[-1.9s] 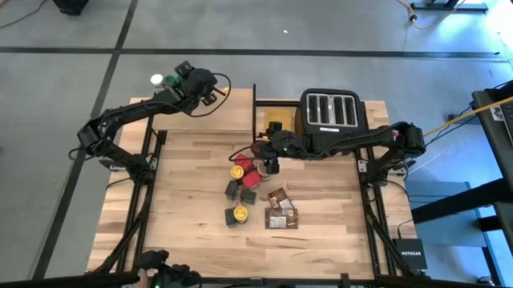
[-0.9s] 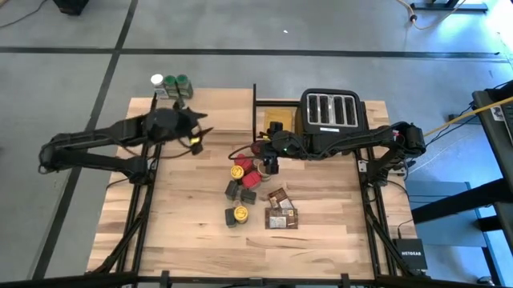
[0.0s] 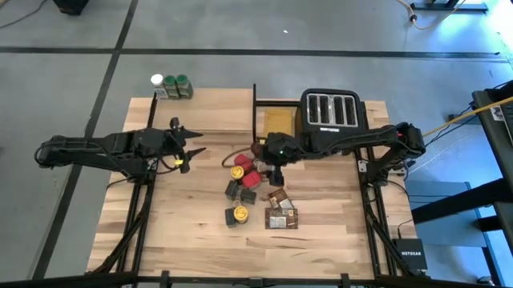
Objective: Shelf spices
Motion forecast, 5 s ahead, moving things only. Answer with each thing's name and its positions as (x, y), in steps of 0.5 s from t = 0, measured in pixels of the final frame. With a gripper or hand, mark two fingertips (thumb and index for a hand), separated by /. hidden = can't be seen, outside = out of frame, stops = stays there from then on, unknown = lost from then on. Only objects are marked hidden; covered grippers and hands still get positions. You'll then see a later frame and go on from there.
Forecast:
tan-lidded spice jar: (264, 170) (264, 170) (264, 170) (255, 152) (247, 113) (244, 88) stops
hand on the right: outside outside outside outside outside (263, 273)/(272, 266) (263, 267)/(273, 258) (262, 265)/(271, 256) (263, 268)/(272, 258) outside outside
robot's right gripper: (258, 173)/(258, 156) (262, 176)/(262, 161) (262, 175)/(262, 161) (257, 155)/(259, 139) (242, 101)/(248, 86) (244, 88)/(251, 76) (242, 91)/(249, 77) (242, 88)/(249, 75) (241, 90)/(248, 76) (247, 95)/(253, 77) (247, 160)/(245, 141)

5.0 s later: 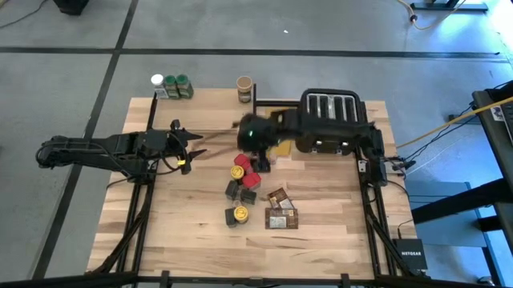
red-lidded spice tin: (251, 181) (251, 181) (251, 181) (250, 178) (244, 142) (244, 121) (245, 106) stops
robot's right gripper: (247, 160)/(245, 141) (256, 184)/(253, 167) (254, 190)/(250, 174) (256, 185)/(254, 174) (247, 148)/(247, 136) (245, 112)/(247, 101) (247, 111)/(250, 99) (248, 110)/(251, 97) stops

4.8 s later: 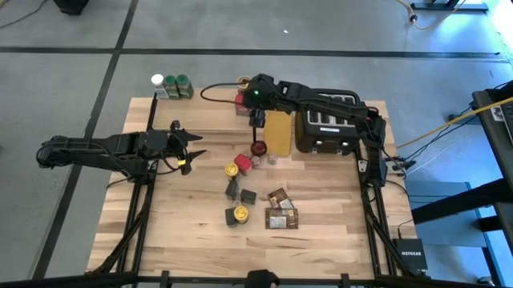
robot's right gripper: (249, 107)/(252, 94) (250, 118)/(252, 104) (250, 158)/(252, 145) (242, 166)/(246, 154) (242, 170)/(247, 158) (240, 167)/(246, 156) (239, 170)/(244, 158) (235, 174)/(238, 161) (235, 168)/(238, 155) (237, 176)/(240, 160) (239, 170)/(241, 160)

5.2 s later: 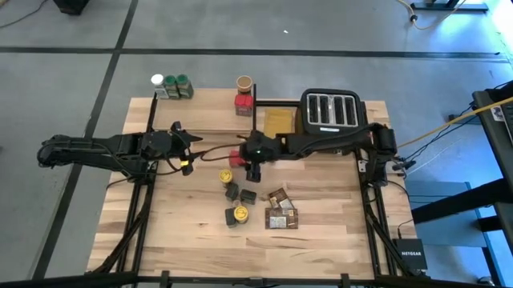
red-lidded spice tin: (237, 159) (242, 114) (243, 114) stops
robot's right gripper: (239, 164)/(241, 153) (244, 122)/(246, 110) (246, 120)/(247, 109) (246, 120)/(249, 104) (248, 118)/(250, 101) (243, 118)/(246, 101) (237, 116)/(239, 99) (237, 114)/(240, 97) (237, 111)/(240, 95) (233, 122)/(235, 105) (235, 142)/(237, 124)

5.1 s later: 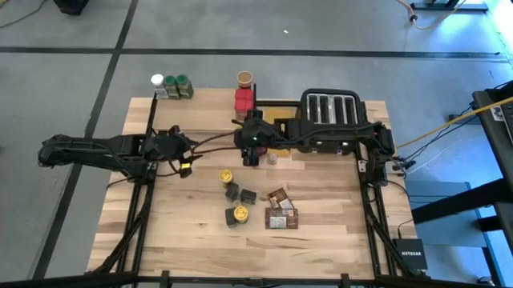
black spice tin: (232, 191) (232, 191) (232, 191) (232, 191) (232, 191) (232, 191) (232, 191) (232, 191) (231, 191) (230, 185) (227, 155)
black spice tin: (248, 196) (248, 196) (248, 196) (248, 196) (248, 195) (249, 189) (249, 186) hidden hidden hidden hidden
robot's right gripper: (237, 145)/(239, 127) (238, 164)/(239, 146) (250, 191)/(249, 174) (248, 202)/(249, 186) (250, 199)/(252, 186) (248, 189)/(248, 187) (247, 188)/(247, 183) (236, 199)/(232, 188) (232, 199)/(227, 189) (233, 194)/(228, 184) (233, 191)/(230, 185)

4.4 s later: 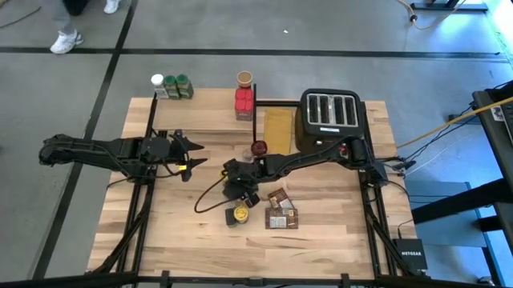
black spice tin: (231, 191) (228, 161) (225, 130) (222, 100) (221, 110) (221, 118) stops
robot's left gripper: (204, 148)/(207, 159) (204, 148)/(207, 159) (204, 148)/(207, 159) (204, 148)/(207, 159) (204, 148)/(207, 159) (205, 148)/(208, 159) (205, 147)/(209, 158) (206, 146)/(209, 157) (209, 125)/(214, 137) (216, 99)/(221, 112) (217, 102)/(219, 116)
robot's right gripper: (232, 194)/(226, 185) (234, 193)/(231, 186) (230, 172)/(229, 164) (227, 105)/(228, 97) (220, 114)/(221, 107) (222, 123)/(222, 115) (224, 119)/(224, 111) (224, 119)/(224, 105) (253, 141)/(252, 128) (275, 141)/(276, 128) (287, 142)/(289, 131)

